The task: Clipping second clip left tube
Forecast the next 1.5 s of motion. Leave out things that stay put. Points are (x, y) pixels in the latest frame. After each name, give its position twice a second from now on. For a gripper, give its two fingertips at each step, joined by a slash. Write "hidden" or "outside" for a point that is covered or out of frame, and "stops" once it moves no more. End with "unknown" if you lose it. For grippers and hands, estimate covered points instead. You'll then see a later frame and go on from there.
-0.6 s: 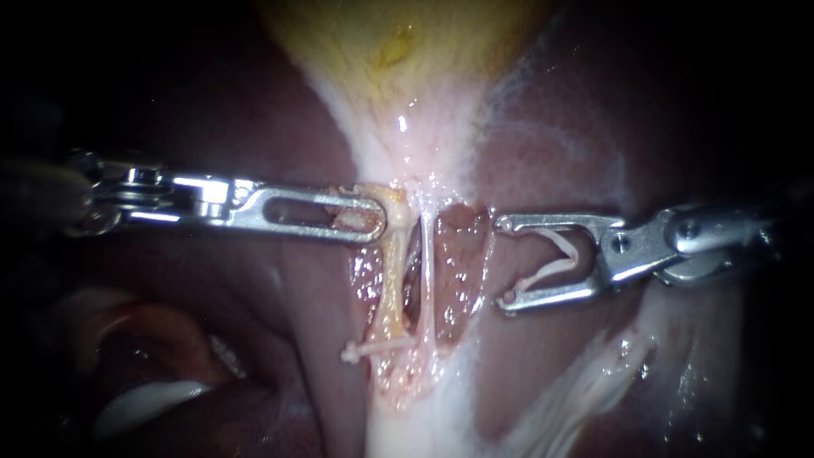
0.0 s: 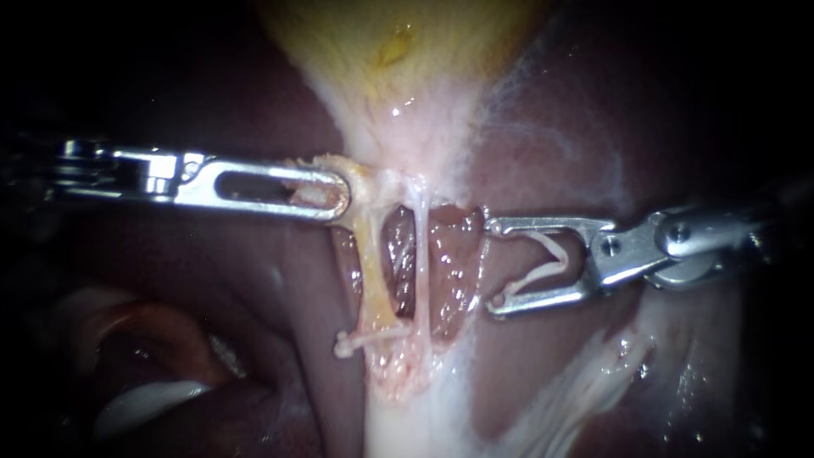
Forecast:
white surgical clip: (532, 263) (491, 275) (417, 301) (372, 319)
right gripper: (487, 225)/(490, 307) (446, 238)/(450, 321) (387, 263)/(375, 343) (336, 288)/(334, 363)

